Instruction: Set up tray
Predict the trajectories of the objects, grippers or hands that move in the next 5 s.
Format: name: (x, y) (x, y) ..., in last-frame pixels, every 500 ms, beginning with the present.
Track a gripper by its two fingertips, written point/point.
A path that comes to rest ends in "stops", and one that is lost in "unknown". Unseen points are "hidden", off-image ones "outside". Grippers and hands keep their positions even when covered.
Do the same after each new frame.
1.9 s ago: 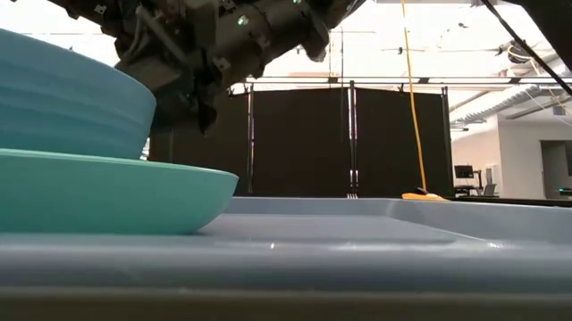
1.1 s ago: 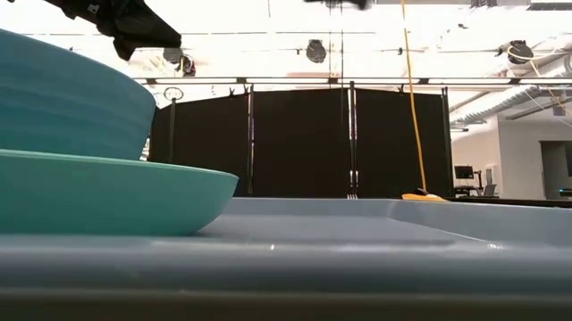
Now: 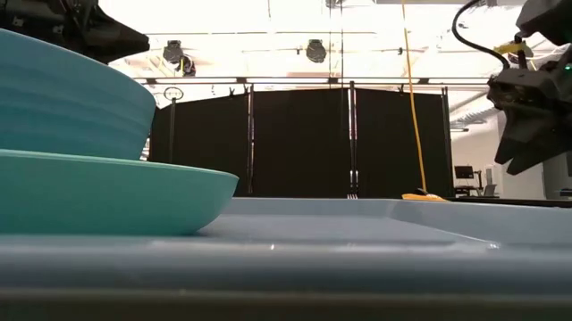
folded yellow napkin: (447, 204) (447, 204) (447, 204) (446, 204) (444, 204) (438, 204) (438, 202) (430, 199) (437, 202) stops
right gripper: (497, 162)/(509, 173) (468, 164)/(483, 175) (451, 182)/(466, 193) (450, 190)/(465, 197) (452, 202)/(465, 206) (444, 201)/(452, 204) (444, 201)/(451, 204) (431, 192)/(437, 195) (442, 200)/(451, 203) (457, 203)/(472, 206) (451, 204)/(467, 206)

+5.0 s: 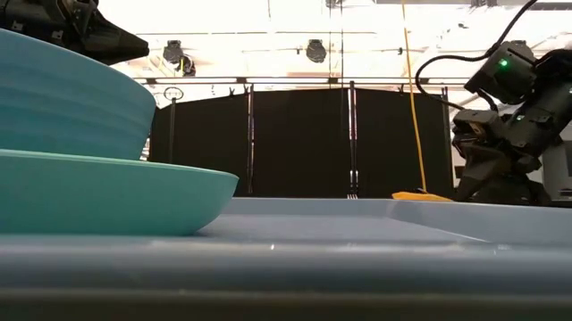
folded yellow napkin: (440, 203) (441, 204) (443, 204) (453, 204) (456, 205) (457, 207) (463, 186) (461, 123) (457, 68) (474, 83) (446, 136)
right gripper: (451, 204)/(467, 206) (455, 206)/(471, 207) (460, 207)/(476, 207) (469, 194)/(482, 202) (473, 203)/(482, 206) (474, 209)/(482, 209) (445, 154)/(455, 158) (437, 55)/(447, 60) (430, 7)/(441, 8) (418, 0)/(429, 0) (380, 30)/(393, 34)

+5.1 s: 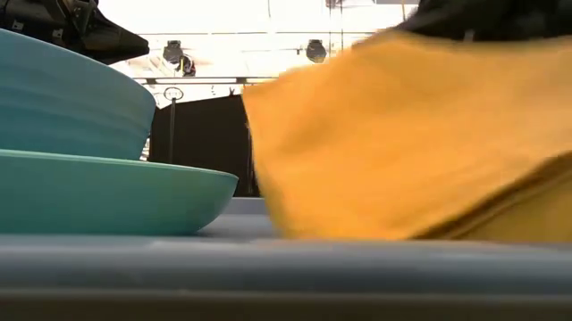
folded yellow napkin: (438, 147) (415, 135) (442, 44) (420, 31) hidden (456, 143) (426, 166) (382, 204) (416, 207) (419, 212) (420, 215)
right gripper: (371, 37)/(384, 43) (348, 43)/(361, 45) outside outside outside (393, 42)/(407, 47) (376, 88)/(390, 93) (350, 159)/(364, 165) (360, 155)/(374, 162) (379, 169)/(392, 178) (384, 113)/(390, 125)

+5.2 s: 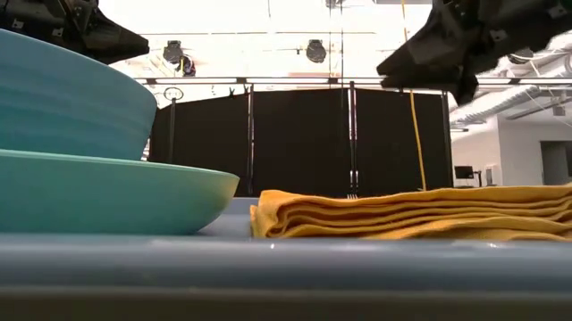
fork with orange handle: (365, 202) (365, 202) (365, 202) (365, 202) (365, 202) (365, 202) (362, 202) (361, 202) (361, 202) (360, 202) (366, 173)
left gripper: (147, 40)/(148, 52) (148, 48)/(148, 59) (149, 57)/(148, 67) (154, 67)/(150, 77) stops
right gripper: (377, 70)/(382, 84) (399, 83)/(403, 92) (404, 119)/(410, 122) (368, 163)/(378, 167) (365, 183)/(378, 185) (360, 185)/(374, 188) (354, 197)/(366, 200) (354, 200)/(362, 202) (353, 201)/(360, 203) (352, 201)/(359, 203) (353, 173)/(359, 175)

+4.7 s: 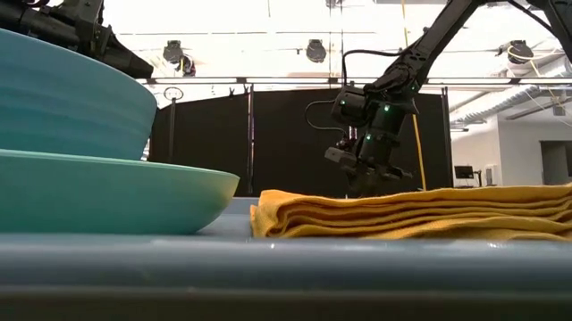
folded yellow napkin: (420, 215) (420, 215) (420, 215) (420, 215) (420, 215) (420, 215) (420, 215) (420, 215) (416, 217) (406, 221) (404, 221)
fork with orange handle: (360, 202) (369, 154) (378, 106) (378, 108) (375, 122) (315, 150) (333, 165) (383, 174) (404, 193) (354, 211) (336, 216)
right gripper: (352, 202)/(358, 203) (353, 153)/(360, 155) (355, 105)/(362, 108) (332, 115)/(340, 121) (303, 140)/(313, 150) (284, 145)/(291, 155) (291, 155)/(299, 162) (319, 166)/(329, 171) (333, 192)/(343, 196) (306, 206)/(318, 209) (293, 204)/(316, 211)

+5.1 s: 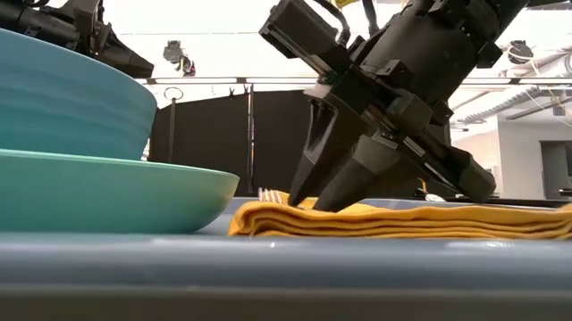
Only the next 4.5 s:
fork with orange handle: (334, 216) (317, 215) stops
right gripper: (291, 203)/(317, 210) (283, 174)/(300, 185) (235, 146)/(244, 153) (259, 162)/(265, 169) (261, 167)/(268, 176) (249, 170)/(258, 179) (241, 177)/(249, 184) (242, 169)/(250, 176) (243, 160)/(250, 168) (244, 155)/(251, 163)

